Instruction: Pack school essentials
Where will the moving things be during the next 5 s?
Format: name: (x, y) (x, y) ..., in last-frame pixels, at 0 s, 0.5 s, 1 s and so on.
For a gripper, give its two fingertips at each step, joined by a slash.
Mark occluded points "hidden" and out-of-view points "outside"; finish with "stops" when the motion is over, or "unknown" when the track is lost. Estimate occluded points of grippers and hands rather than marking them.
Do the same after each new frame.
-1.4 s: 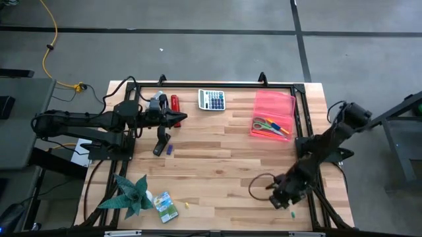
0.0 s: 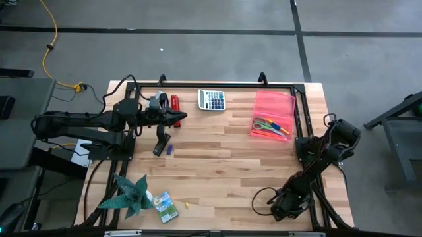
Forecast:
small green eraser cap: hidden hidden hidden (237, 120) (241, 119) (245, 115) hidden hidden hidden hidden hidden
robot's left gripper: (187, 115)/(187, 115) (187, 115)/(187, 115) (189, 117)/(189, 117) (193, 119)/(193, 119) stops
robot's right gripper: (295, 216)/(295, 216) (273, 201)/(273, 201) (234, 148)/(234, 148) (235, 123)/(235, 123) (235, 123)/(235, 123) (265, 125)/(265, 125) (280, 125)/(280, 125) (278, 125)/(280, 125) (266, 122)/(273, 120) (245, 130)/(244, 122) (245, 133)/(244, 126)

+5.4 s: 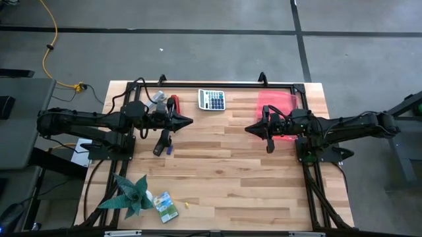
small yellow eraser cap: (187, 205) (187, 205) (187, 205) hidden hidden hidden hidden (213, 143) (217, 132) stops
robot's left gripper: (193, 121)/(193, 121) (195, 130)/(194, 135) (195, 182)/(189, 189) (191, 203)/(184, 208) (190, 204)/(184, 207) (188, 205)/(185, 206) (188, 195)/(188, 195) (209, 149)/(209, 149) (218, 131)/(218, 131) (216, 128)/(216, 128) (217, 136)/(217, 136)
robot's right gripper: (245, 129)/(245, 129) (245, 128)/(245, 128) (245, 129)/(245, 129) (245, 129)/(245, 129) (245, 129)/(245, 129) (245, 129)/(245, 129) (245, 129)/(245, 129) (245, 130)/(245, 130) (243, 129)/(243, 127) (228, 132)/(229, 131) (218, 137)/(219, 137)

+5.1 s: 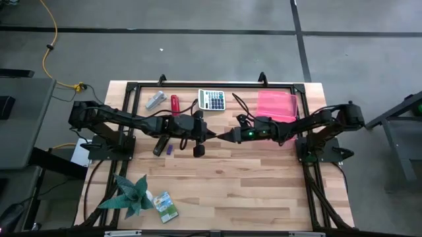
small yellow eraser cap: (216, 136) (216, 136) (215, 135) (219, 130) (223, 127) hidden hidden hidden hidden hidden (233, 117)
robot's left gripper: (216, 136)/(216, 136) (216, 136)/(216, 136) (216, 137)/(216, 138) (205, 130)/(205, 136) (197, 129)/(197, 134) (200, 121)/(201, 127) (200, 119)/(200, 120) (200, 118)/(200, 118) (200, 118)/(200, 118) (197, 113)/(197, 113) (198, 114)/(198, 114)
robot's right gripper: (217, 137)/(218, 138) (216, 137)/(217, 138) (217, 137)/(217, 137) (218, 130)/(218, 130) (225, 130)/(225, 130) (225, 128)/(225, 124) (225, 131)/(225, 124) (225, 128)/(225, 125) (225, 128)/(225, 127) (228, 124)/(228, 124) (235, 117)/(235, 117)

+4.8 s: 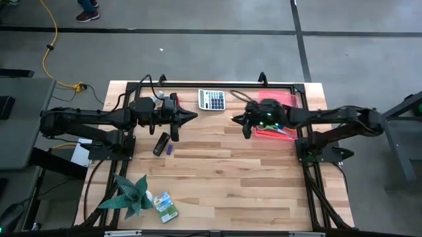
small yellow eraser cap: (231, 118) (236, 115) (237, 115) hidden hidden (272, 119) hidden hidden hidden hidden hidden
robot's left gripper: (198, 115)/(198, 115) (194, 115)/(194, 115) (193, 115)/(193, 115) (193, 115)/(193, 115) (193, 116)/(193, 116) (193, 115)/(193, 116) (192, 117)/(192, 117) (194, 129)/(194, 129) (194, 125)/(194, 126) (175, 139)/(179, 144) (173, 151)/(177, 154)
robot's right gripper: (232, 120)/(232, 120) (238, 115)/(238, 115) (238, 117)/(238, 117) (275, 126)/(275, 126) (285, 131)/(285, 131) (285, 131)/(288, 131) (252, 111)/(257, 109) (238, 120)/(239, 115) stops

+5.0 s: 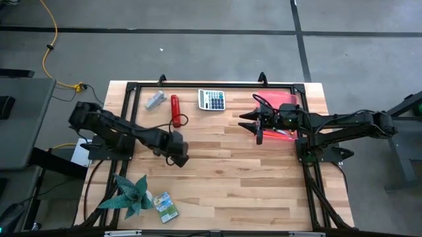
robot's left gripper: (173, 152)/(177, 155) (171, 149)/(171, 149) (169, 150)/(169, 150) (184, 153)/(184, 153) (185, 155)/(187, 157) (181, 155)/(188, 159) (182, 158)/(186, 160) (185, 152)/(187, 153) (202, 133)/(202, 135) stops

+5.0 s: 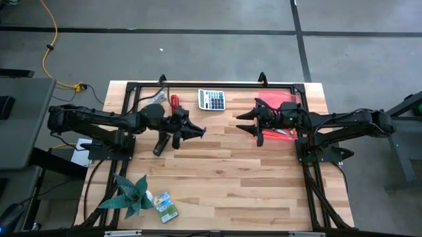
purple eraser: (204, 132) (208, 139) (212, 147) (213, 148) (224, 140) (237, 130) hidden hidden hidden hidden hidden
robot's left gripper: (203, 132)/(203, 134) (214, 145)/(213, 146) (214, 148)/(214, 149) (214, 148)/(214, 149) (215, 143)/(213, 145) (195, 103)/(195, 109) (186, 114)/(186, 121) stops
robot's right gripper: (236, 126)/(236, 119) (224, 144)/(222, 136) (218, 149)/(216, 141) (218, 150)/(217, 147) (220, 149)/(220, 149) (242, 132)/(242, 132) (245, 122)/(245, 122) (248, 117)/(248, 117) (266, 123)/(266, 123) stops

